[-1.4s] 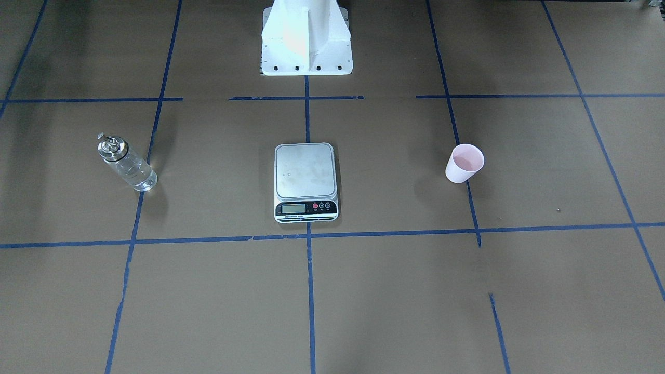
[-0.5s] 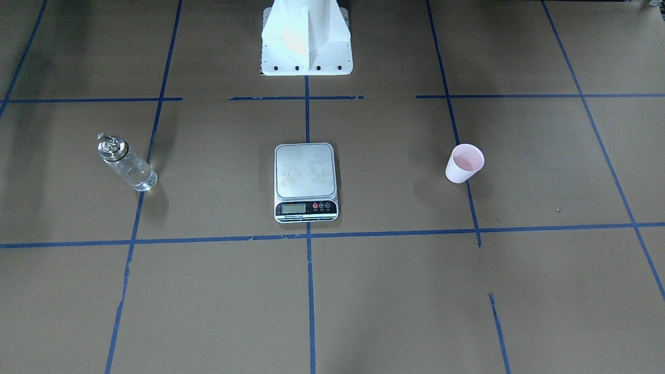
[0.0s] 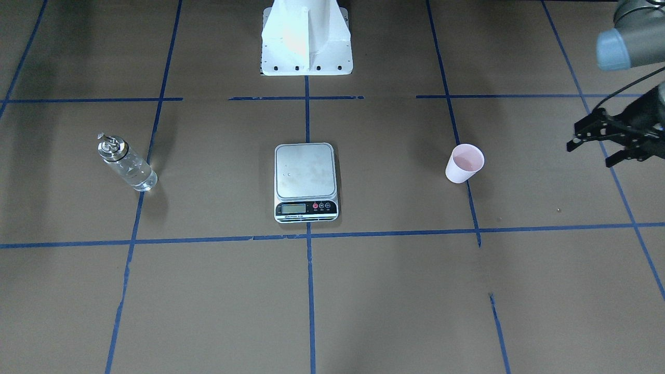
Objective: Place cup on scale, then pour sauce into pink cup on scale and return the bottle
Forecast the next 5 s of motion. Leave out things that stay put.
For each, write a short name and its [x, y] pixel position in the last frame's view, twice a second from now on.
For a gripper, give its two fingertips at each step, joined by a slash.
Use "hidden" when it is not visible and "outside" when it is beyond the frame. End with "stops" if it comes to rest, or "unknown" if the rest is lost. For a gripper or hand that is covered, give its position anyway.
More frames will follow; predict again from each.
pink cup: [464, 163] [464, 163] [464, 163] [462, 164] [455, 167] [395, 165] [331, 153] [320, 157] [309, 161] [304, 163] [304, 163]
robot's left gripper: [601, 167]/[565, 152] [519, 166]/[484, 154] [507, 170]/[473, 160] [493, 170]/[464, 161] [472, 169]/[470, 168] [410, 166]/[409, 166] [334, 150]/[333, 150] [315, 155]/[313, 155] [317, 158]/[316, 158] [320, 159]/[318, 159] [328, 149]/[306, 150]

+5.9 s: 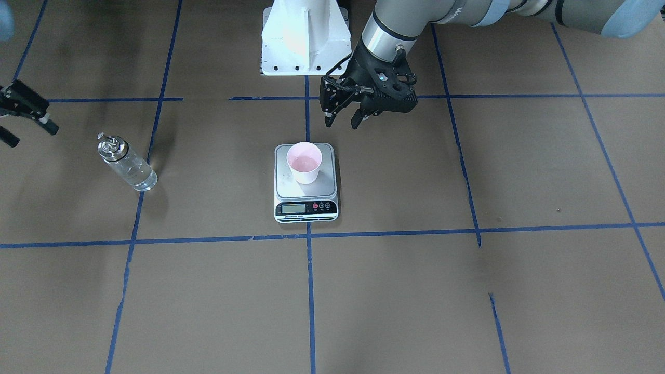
robot's left gripper: [351, 128]/[327, 126] [357, 131]/[333, 129] [386, 132]/[361, 129] [410, 140]/[384, 136] [440, 152]/[413, 147] [446, 155]/[420, 149] stops
robot's right gripper: [52, 135]/[16, 147] [108, 103]/[72, 114] [145, 121]/[107, 126] [152, 140]/[115, 141] [148, 146]/[110, 146] [155, 153]/[117, 153] [153, 160]/[116, 160] [153, 162]/[115, 163] [155, 165]/[118, 166] [151, 169]/[113, 170] [151, 173]/[113, 173]

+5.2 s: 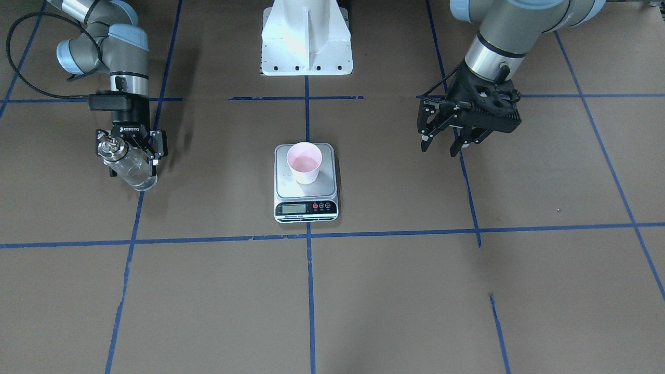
clear glass bottle with metal spout: [129, 164] [132, 163] [140, 157] [172, 153] [197, 155] [219, 159] [226, 158] [232, 162] stops
robot's left gripper: [448, 156]/[422, 151] [449, 156]/[422, 151] [448, 155]/[422, 149] [452, 152]/[425, 147] [462, 150]/[436, 145] [480, 153]/[453, 147] [510, 159]/[482, 153] [520, 160]/[491, 154] stops
robot's right gripper: [153, 174]/[115, 174] [150, 178]/[122, 179] [158, 173]/[129, 174] [196, 172]/[165, 171] [216, 173]/[187, 171] [221, 175]/[196, 171] [221, 173]/[204, 168] [223, 177]/[212, 172] [219, 178]/[215, 172] [220, 175]/[221, 169] [220, 174]/[224, 168]

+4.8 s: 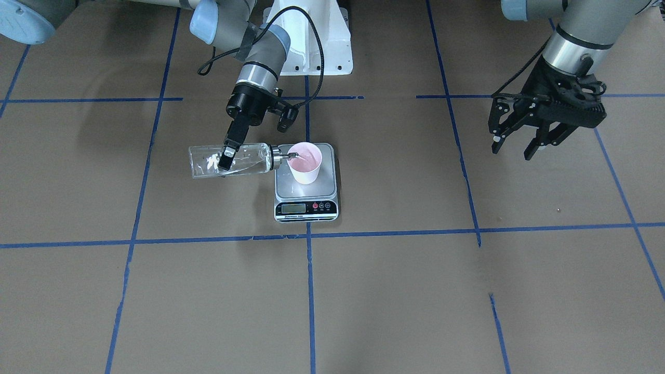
clear glass bottle with metal spout: [237, 160] [236, 160] [233, 158] [228, 154] [224, 151] [203, 151] [180, 152] [161, 155] [148, 159] [143, 162] [143, 163]
robot's right gripper: [220, 174]/[223, 168] [220, 174]/[224, 168] [218, 173]/[222, 167] [216, 170]/[211, 162] [220, 170]/[201, 160] [214, 167]/[186, 160] [193, 171]/[162, 167] [177, 174]/[149, 170] [159, 178]/[132, 173] stops

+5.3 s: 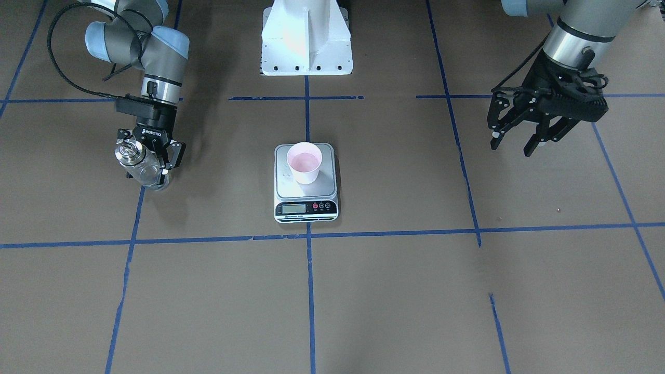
robot's left gripper: [522, 157]/[491, 151] [522, 157]/[491, 151] [523, 157]/[492, 150] [526, 156]/[495, 150] [526, 157]/[495, 150] [525, 157]/[494, 151] [526, 160]/[495, 153] [526, 161]/[496, 155] [533, 167]/[503, 161] [596, 190]/[566, 182] outside/[656, 186]
robot's right gripper: [159, 182]/[133, 176] [159, 183]/[133, 177] [164, 181]/[129, 172] [167, 177]/[131, 169] [169, 161]/[132, 154] [158, 144]/[120, 138] [141, 133]/[100, 128] [112, 139]/[67, 136] [57, 160]/[8, 165] outside outside

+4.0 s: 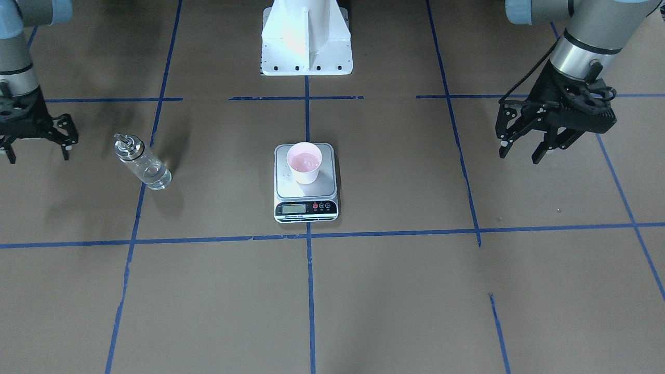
robot's left gripper: [531, 166]/[501, 160] [588, 188]/[559, 180] outside/[650, 187] outside outside outside outside outside outside stops
robot's right gripper: [63, 158]/[14, 162] outside outside outside outside outside outside outside outside stops

